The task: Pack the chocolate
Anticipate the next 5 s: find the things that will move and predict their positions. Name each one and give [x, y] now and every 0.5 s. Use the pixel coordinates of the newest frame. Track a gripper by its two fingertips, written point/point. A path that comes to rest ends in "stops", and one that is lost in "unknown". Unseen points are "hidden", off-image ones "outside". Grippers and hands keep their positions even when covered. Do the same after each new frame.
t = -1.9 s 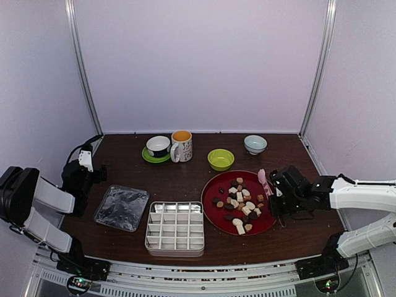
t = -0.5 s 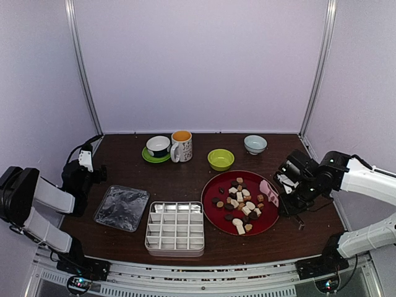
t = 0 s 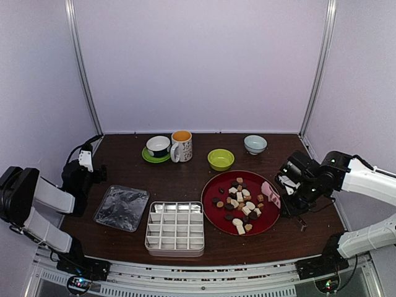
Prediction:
pink-tipped tongs: [282, 203] [283, 204] [282, 205] [279, 207] [277, 203] [276, 204] [275, 204] [274, 204] [274, 202] [272, 198] [260, 194]
light brown square chocolate: [260, 198] [260, 198] [260, 198] [260, 198] [260, 198] [260, 198] [260, 198] [260, 198] [259, 195] [253, 190] [237, 182]
robot's right gripper: [282, 215]/[287, 213] [283, 215]/[289, 213] [283, 216]/[288, 214] [279, 218]/[285, 216] [277, 213]/[284, 210] [277, 214]/[284, 210] [276, 214]/[283, 210] [275, 214]/[281, 211] [276, 212]/[281, 209] [274, 208]/[278, 206] [262, 204]/[265, 203]

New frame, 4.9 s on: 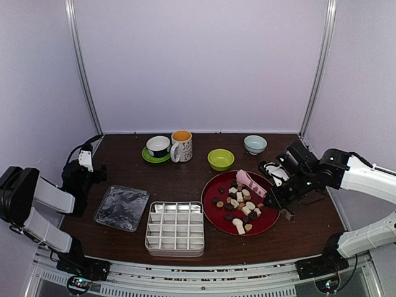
pink-tipped tongs: [263, 194] [243, 195] [226, 204] [223, 206] [223, 209] [222, 209] [222, 208] [224, 205] [236, 195] [244, 196] [247, 196]
light brown square chocolate: [240, 182] [216, 184] [200, 196] [197, 198] [197, 202] [196, 203] [197, 206] [198, 210] stops
robot's right gripper: [264, 204]/[267, 203] [241, 204]/[244, 203] [229, 215]/[231, 214] [226, 216]/[228, 215] [227, 219]/[228, 218] [224, 221]/[228, 217] [224, 221]/[228, 216] [224, 216]/[229, 211] [239, 205]/[244, 201] [245, 205]/[251, 202] [248, 207]/[253, 204]

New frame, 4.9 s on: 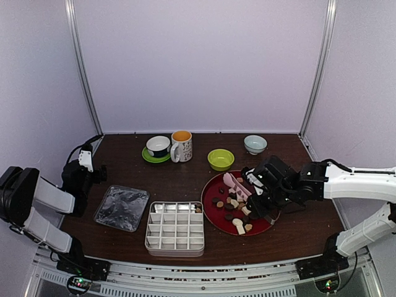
pink-tipped tongs: [246, 196] [251, 197] [260, 199] [269, 199] [277, 199] [282, 201] [283, 202] [284, 203] [284, 205] stops
robot's right gripper: [248, 207]/[253, 204] [251, 207]/[256, 204] [262, 209]/[267, 206] [281, 208]/[287, 206] [281, 207]/[287, 205] [281, 209]/[287, 207] [282, 212]/[287, 211] [284, 213]/[291, 211] [284, 215]/[291, 213] stops

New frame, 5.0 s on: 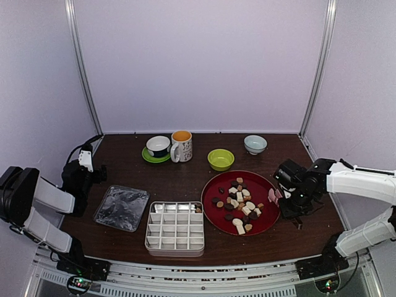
pink-tipped tongs: [283, 207] [283, 206] [270, 203] [256, 200] [243, 197] [216, 205] [212, 212] [211, 212] [210, 209] [213, 202] [226, 196]
small tan chocolate: [270, 199] [271, 198] [253, 193] [236, 189] [218, 184] [189, 195] [185, 204] [185, 206] [184, 210] stops
robot's right gripper: [284, 216]/[291, 214] [283, 215]/[288, 214] [281, 206]/[284, 205] [265, 205]/[269, 204] [243, 208]/[246, 207] [216, 216]/[219, 215] [212, 223]/[216, 221] [211, 224]/[216, 220] [210, 223]/[217, 219] [212, 209]/[219, 205] [226, 204]/[232, 199]

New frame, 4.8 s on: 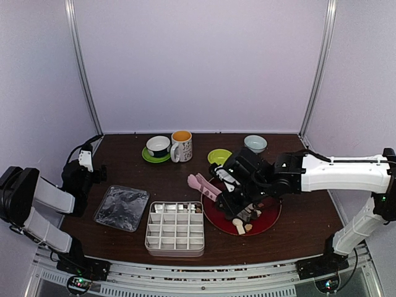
pink-tipped tongs: [217, 196] [236, 196] [255, 199] [271, 209] [278, 212] [279, 211] [277, 211] [276, 213] [275, 213] [274, 209] [250, 203]
caramel brown chocolate: [260, 206] hidden hidden hidden [260, 206] [260, 206] [260, 206] [260, 206] [259, 204] [255, 199] [227, 191]
robot's right gripper: [217, 207]/[224, 203] [233, 201]/[240, 197] [256, 211]/[263, 206] [270, 219]/[278, 215] [279, 223]/[287, 220] [280, 221]/[289, 218] [278, 222]/[287, 219] [276, 224]/[284, 221] [277, 224]/[281, 222] [274, 218]/[278, 216] [254, 214]/[258, 213]

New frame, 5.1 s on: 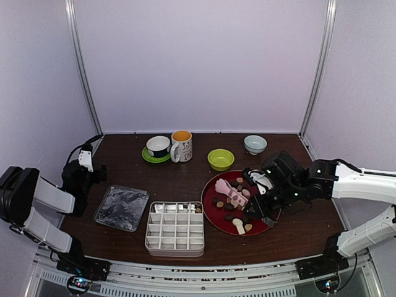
pink-tipped tongs: [243, 202] [218, 203] [198, 207] [196, 210] [196, 213] [216, 209] [236, 206] [255, 212] [272, 218] [280, 215] [282, 217]
caramel brown chocolate: [219, 189] [194, 191] [173, 198] [172, 204] [171, 211] stops
robot's right gripper: [244, 213]/[247, 212] [215, 214]/[218, 212] [198, 219]/[201, 217] [195, 224]/[201, 220] [195, 225]/[201, 221] [201, 212]/[207, 207] [233, 214]/[239, 209] [258, 224]/[265, 220] [274, 229]/[281, 224] [282, 226]/[289, 222] [284, 227]/[291, 223]

